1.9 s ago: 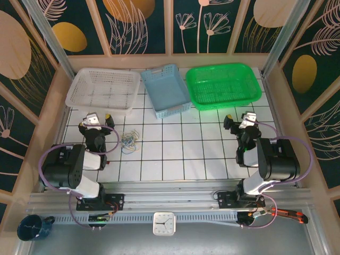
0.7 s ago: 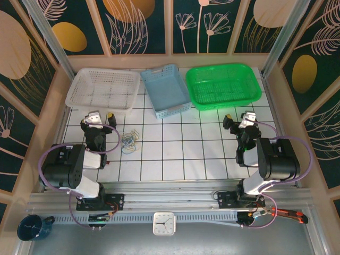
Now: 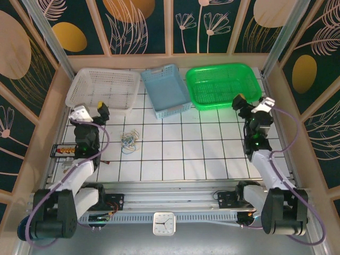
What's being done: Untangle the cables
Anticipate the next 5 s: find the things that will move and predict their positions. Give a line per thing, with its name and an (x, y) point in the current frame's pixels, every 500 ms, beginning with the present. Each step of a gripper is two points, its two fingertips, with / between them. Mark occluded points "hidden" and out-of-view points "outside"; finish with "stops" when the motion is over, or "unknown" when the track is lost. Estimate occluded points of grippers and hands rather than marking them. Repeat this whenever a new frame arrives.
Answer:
tangled cable bundle: (130, 141) (130, 141) (130, 141) (136, 141) (146, 140) (156, 140) (159, 140) stops
blue cable: (129, 145) (129, 145) (129, 145) (135, 144) (145, 144) (155, 144) (158, 143) stops
yellow cable: (132, 141) (132, 141) (132, 141) (139, 141) (148, 141) (158, 141) (161, 141) stops
robot's left gripper: (80, 109)/(99, 102) (111, 123)/(126, 118) (117, 135)/(132, 129) (143, 136)/(157, 134) (155, 133)/(169, 132) (140, 121)/(156, 118) (139, 122)/(155, 118) (138, 123)/(154, 120) (138, 124)/(154, 121) (137, 121)/(153, 119) (140, 127)/(156, 125)
robot's right gripper: (241, 96)/(257, 103) (199, 107)/(214, 111) (174, 127)/(190, 128) (183, 117)/(200, 119) (191, 115)/(207, 119) (175, 138)/(184, 139) (167, 146)/(173, 147) (165, 145)/(169, 146) (167, 145)/(167, 145) (168, 134)/(168, 134) (165, 143)/(171, 144)

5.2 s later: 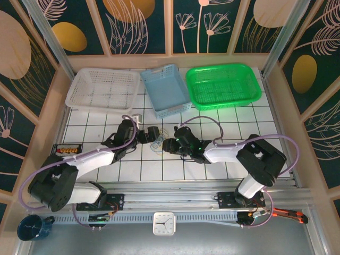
tangled cable bundle: (159, 140) (159, 140) (160, 140) (160, 140) (161, 141) (162, 142) (165, 141) (170, 140) (173, 140) (171, 143) (170, 146)
blue cable: (158, 143) (158, 143) (159, 143) (159, 143) (159, 144) (160, 145) (164, 143) (170, 139) (173, 137) (172, 133) (172, 126)
yellow cable: (161, 141) (161, 141) (162, 142) (163, 142) (163, 143) (164, 144) (167, 144) (172, 142) (175, 142) (174, 148) (172, 152)
robot's left gripper: (142, 132)/(157, 130) (148, 136)/(161, 133) (156, 137)/(169, 135) (143, 131)/(159, 127) (142, 129)/(158, 126) (142, 128)/(158, 126) (147, 126)/(162, 128) (161, 128)/(174, 136) (168, 124)/(178, 132) (171, 130)/(175, 133) (167, 137)/(171, 140)
robot's right gripper: (164, 145)/(169, 146) (166, 144)/(169, 144) (172, 140)/(177, 141) (170, 143)/(175, 144) (168, 143)/(171, 144) (170, 140)/(170, 140) (174, 126)/(174, 126) (177, 124)/(177, 124) (174, 125)/(174, 125) (172, 112)/(172, 112) (184, 95)/(184, 95)

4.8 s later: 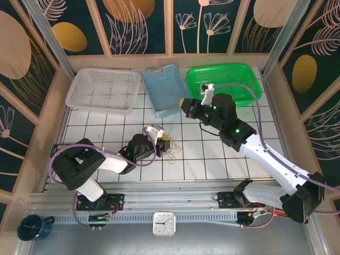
blue cable: (172, 126) (173, 124) (173, 121) (174, 119) (169, 119) (170, 114) (179, 103) (179, 69) (200, 63) (202, 58) (206, 69)
robot's left gripper: (168, 137)/(171, 139) (168, 137)/(171, 139) (167, 138)/(171, 141) (160, 133)/(171, 141) (163, 127)/(174, 134) (167, 130)/(171, 132) (169, 132)/(170, 133) (165, 139)/(167, 140) (162, 136)/(170, 141) (152, 127)/(167, 132) (149, 128)/(165, 130)
robot's right gripper: (181, 101)/(181, 101) (184, 87)/(184, 87) (181, 75)/(181, 75) (179, 90)/(179, 90) (172, 96)/(172, 96) (173, 91)/(173, 91) (195, 63)/(195, 63) (215, 38)/(215, 38) (220, 32)/(220, 32) (217, 32)/(218, 32) (217, 36)/(217, 36)

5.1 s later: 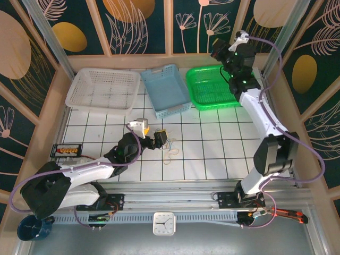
blue cable: (207, 72) (207, 85) stops
yellow cable: (169, 154) (169, 154) (169, 154) (169, 154) (169, 154) (169, 154) (169, 154) (175, 143) (181, 130) (186, 120) (185, 121)
robot's left gripper: (149, 127)/(165, 130) (151, 126)/(166, 129) (151, 122)/(167, 124) (149, 124)/(164, 123) (149, 126)/(164, 125) (148, 126)/(164, 125) (148, 126)/(164, 125) (149, 126)/(164, 125) (153, 123)/(167, 126) (160, 123)/(171, 127) (167, 128)/(177, 136)
robot's right gripper: (216, 41)/(217, 41) (209, 64)/(215, 68) (194, 88)/(201, 90) (164, 152)/(172, 150) (164, 158)/(172, 157) (167, 157)/(173, 157) (167, 157)/(172, 158) (171, 158)/(172, 158) (186, 127)/(186, 127) (188, 123)/(188, 123) (187, 126)/(187, 126)

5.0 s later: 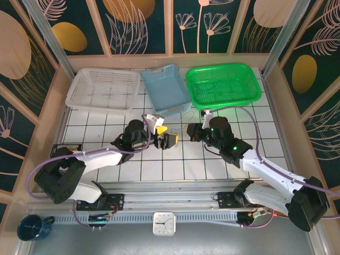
yellow cable: (185, 121) (184, 121) (197, 122) (204, 119) (200, 118) (197, 118) (195, 120) (192, 123) (188, 123) (172, 115) (141, 96)
robot's left gripper: (167, 128)/(177, 136) (169, 125)/(179, 132) (173, 133)/(173, 133) (166, 134)/(175, 140) (178, 114)/(186, 118) (190, 113)/(194, 116) (195, 114)/(198, 116) (197, 113)/(197, 113) (183, 114)/(183, 114) (172, 105)/(172, 105) (131, 63)/(131, 63)
robot's right gripper: (187, 126)/(187, 126) (186, 127)/(186, 127) (196, 125)/(196, 125) (204, 123)/(204, 123) (200, 124)/(200, 124) (197, 125)/(197, 125) (194, 126)/(194, 126) (195, 130)/(195, 130) (200, 130)/(200, 130) (193, 129)/(197, 130) (192, 132)/(198, 133)

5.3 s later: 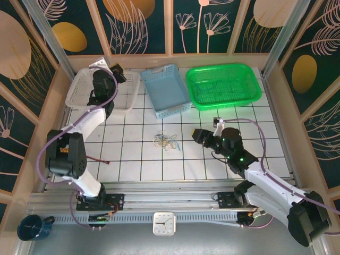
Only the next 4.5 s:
tangled cable bundle: (166, 142) (166, 142) (166, 142) (166, 142) (166, 142) (166, 142) (168, 139) (171, 139) (173, 139) (175, 140)
yellow cable: (122, 84) (125, 94) (126, 98) stops
robot's left gripper: (117, 65)/(117, 65) (109, 82)/(123, 76) (115, 93)/(129, 87) (124, 86)/(137, 80) (130, 94)/(142, 89) (133, 107)/(144, 101) (136, 112)/(147, 108) (149, 123)/(160, 122) (159, 129)/(170, 130) (169, 128)/(179, 132)
robot's right gripper: (193, 131)/(199, 132) (193, 134)/(199, 135) (191, 136)/(198, 137) (182, 145)/(190, 145) (178, 148)/(186, 148) (177, 144)/(177, 144) (176, 133)/(176, 133) (178, 135)/(179, 135) (182, 133)/(183, 133) (187, 138)/(187, 138)

